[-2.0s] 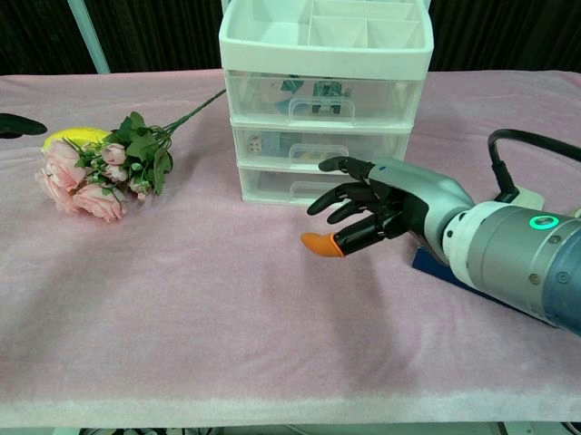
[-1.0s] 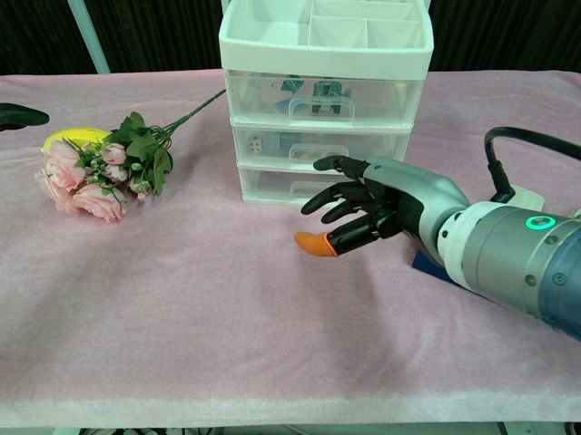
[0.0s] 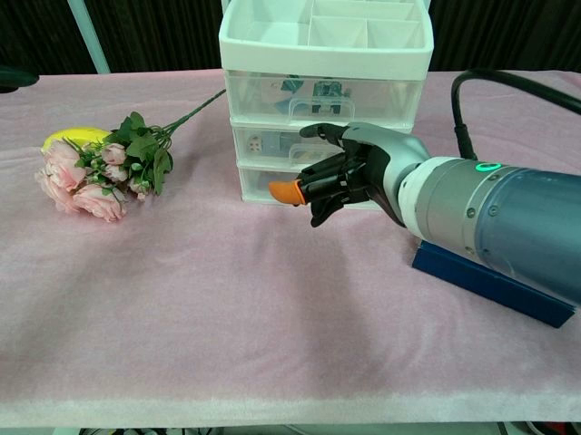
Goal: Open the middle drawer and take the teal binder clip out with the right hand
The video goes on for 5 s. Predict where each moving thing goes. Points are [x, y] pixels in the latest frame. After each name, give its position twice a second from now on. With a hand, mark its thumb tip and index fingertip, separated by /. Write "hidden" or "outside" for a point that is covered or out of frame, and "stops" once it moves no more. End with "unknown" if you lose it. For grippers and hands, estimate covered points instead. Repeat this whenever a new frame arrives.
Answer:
clear plastic drawer: [324, 83] [324, 83] [324, 83] [322, 82] [321, 83] [321, 86] [319, 95] stops
green toy robot with black treads: [328, 96] [328, 96] [328, 96] [324, 95] [323, 96] [323, 100] [321, 111] [320, 118] [320, 118] [320, 118] [324, 112]
teal binder clip: [290, 82] [290, 82] [290, 82] [288, 81] [286, 81] [287, 85] [285, 91] stops
left robot hand: [17, 89]/[39, 79] [15, 87]/[36, 77] [15, 87]/[35, 77] [15, 87]/[35, 77] [15, 89]/[37, 80] [17, 92]/[38, 83] [17, 93]/[39, 83] [13, 90]/[34, 81] [1, 82]/[23, 73] outside outside
right robot hand: [271, 188]/[301, 133] [263, 165]/[300, 116] [265, 151]/[297, 114] [261, 144]/[289, 118] [254, 144]/[287, 119] [250, 151]/[286, 124] [246, 173]/[280, 140] [246, 193]/[278, 141] [260, 189]/[279, 113] [320, 140]/[320, 51] [353, 147]/[345, 86]

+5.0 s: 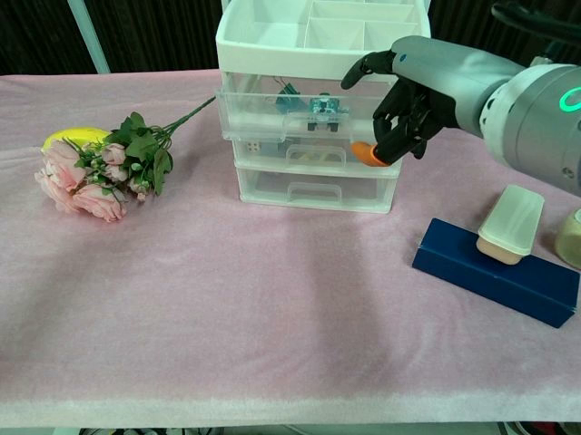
clear plastic drawer: [321, 99] [320, 103] [316, 120] [312, 136] [312, 142] stops
green toy robot with black treads: [324, 112] [323, 117] [318, 134] [312, 150] [317, 158] stops
teal binder clip: [286, 93] [285, 96] [281, 108] [274, 122] [275, 126] stops
right robot hand: [353, 147]/[345, 86] [352, 157]/[340, 105] [348, 174]/[334, 136] [341, 196]/[322, 148] [330, 194]/[305, 107] [313, 165]/[272, 48] [331, 115]/[248, 34] [332, 127]/[246, 74] [340, 148]/[259, 109] [348, 149]/[271, 125] [371, 143]/[296, 125]

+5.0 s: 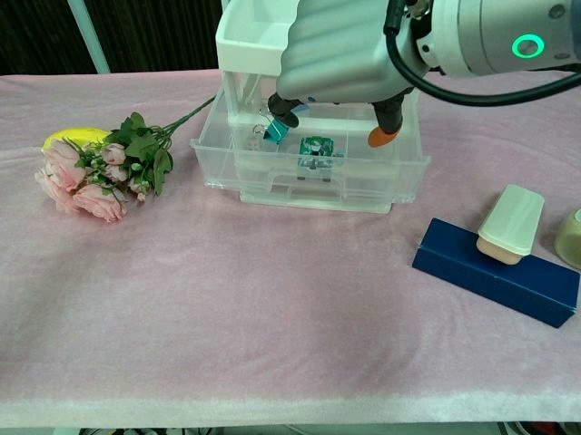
green toy robot with black treads: [317, 158] [317, 159] [324, 160] [331, 155] [333, 148] [329, 121] [360, 52] [448, 2] hidden [578, 142] [568, 189]
right robot hand: [371, 143]/[296, 125] [367, 167]/[297, 150] [363, 168]/[309, 155] [350, 158]/[321, 149] [352, 158]/[329, 140] [349, 132]/[324, 111] [381, 67]/[351, 35] [472, 1]/[443, 0] outside [579, 148]/[579, 129] [579, 162]/[565, 136]

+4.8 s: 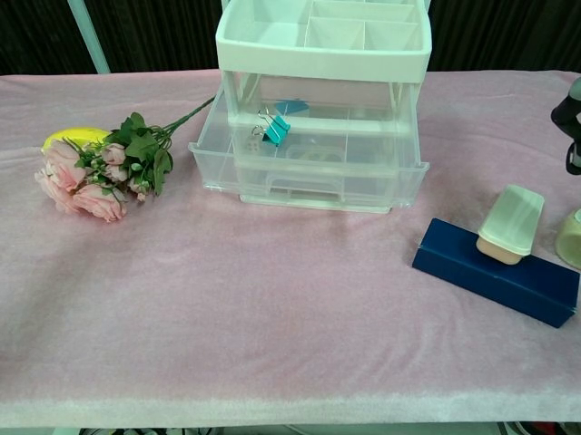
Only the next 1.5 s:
green toy robot with black treads: [579, 151] [551, 246] stops
right robot hand: [579, 159]/[579, 140] [579, 168]/[540, 129] outside outside

